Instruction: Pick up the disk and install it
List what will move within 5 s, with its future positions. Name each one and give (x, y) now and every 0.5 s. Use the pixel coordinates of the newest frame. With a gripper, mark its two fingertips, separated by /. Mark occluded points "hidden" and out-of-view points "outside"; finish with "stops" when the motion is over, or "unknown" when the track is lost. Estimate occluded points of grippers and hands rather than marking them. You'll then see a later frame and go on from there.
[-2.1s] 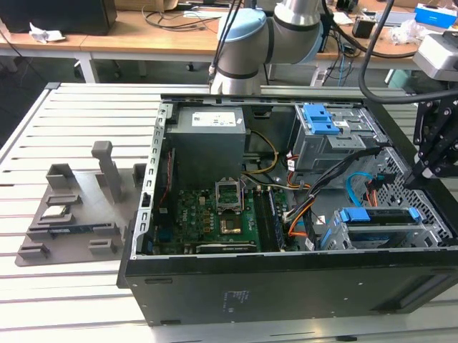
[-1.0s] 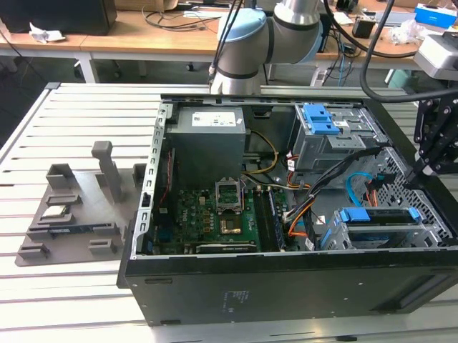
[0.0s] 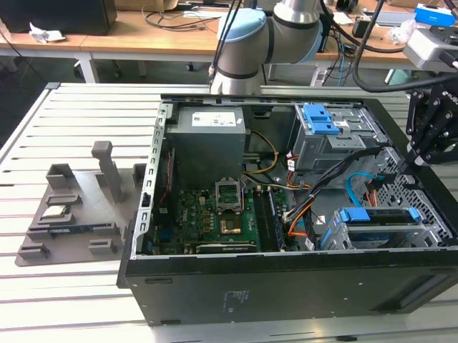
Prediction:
black two-finger gripper: (398, 169)/(400, 173) (396, 166)/(398, 171) (394, 163)/(399, 172) (392, 161)/(400, 174) (389, 158)/(401, 175) (388, 160)/(399, 177) (387, 161)/(397, 178) (386, 163)/(396, 179) (384, 166)/(393, 180) (382, 169)/(390, 181) (380, 172)/(386, 182)

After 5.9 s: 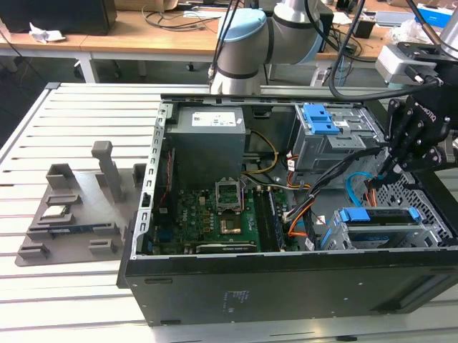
black power connector with coloured wires: (379, 186) (379, 186) (380, 187) (380, 189) (383, 193) (386, 197) (388, 199) stops
black two-finger gripper: (376, 178)/(380, 183) (376, 178)/(380, 183) (377, 180)/(381, 185) (379, 184)/(381, 189) (383, 192)/(386, 197) (386, 199)/(389, 204) (386, 204)/(389, 208) (386, 207)/(389, 211) stops

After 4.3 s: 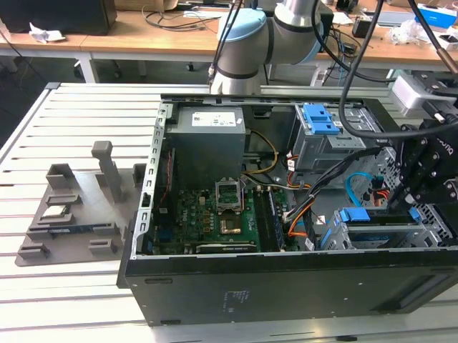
black two-finger gripper: (387, 207)/(390, 212) (387, 207)/(390, 212) (387, 207)/(390, 213) (387, 206)/(391, 214) (386, 206)/(391, 214) (392, 199)/(397, 208) (396, 190)/(402, 199) (401, 179)/(406, 188) (404, 174)/(410, 183) (407, 169)/(413, 178) (410, 166)/(415, 174)

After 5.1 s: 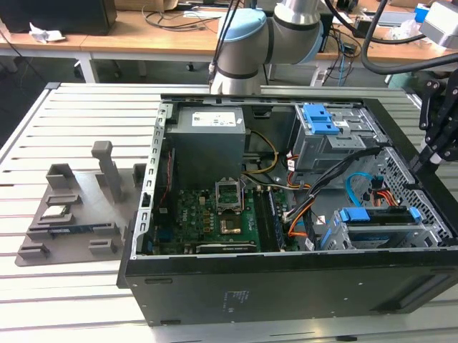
black two-finger gripper: (410, 165)/(416, 174) (409, 163)/(417, 175) (408, 161)/(418, 177) (407, 158)/(418, 178) (402, 158)/(414, 177) (397, 157)/(409, 176) (392, 157)/(403, 174) (388, 159)/(398, 176) (381, 164)/(390, 180) (370, 169)/(379, 186) (365, 171)/(374, 188)

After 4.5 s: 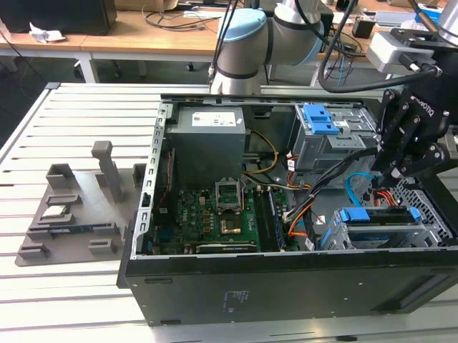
black two-finger gripper: (370, 169)/(379, 186) (365, 171)/(374, 188) (362, 172)/(371, 189) (363, 174)/(370, 188) (364, 177)/(368, 186) (364, 178)/(368, 187) (364, 179)/(369, 188) (365, 181)/(369, 190) (365, 183)/(369, 192) (365, 184)/(370, 194) (366, 187)/(370, 196)

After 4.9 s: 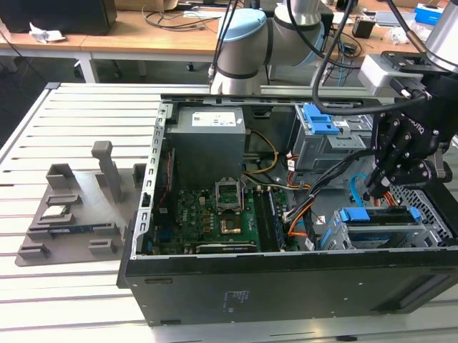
black two-finger gripper: (366, 186)/(370, 195) (367, 191)/(372, 201) (369, 197)/(374, 206) (371, 199)/(376, 209) (372, 201)/(377, 211) (373, 202)/(378, 212) (373, 202)/(379, 212) (374, 202)/(379, 212) (374, 201)/(380, 212) (375, 201)/(380, 212) (377, 193)/(383, 205)

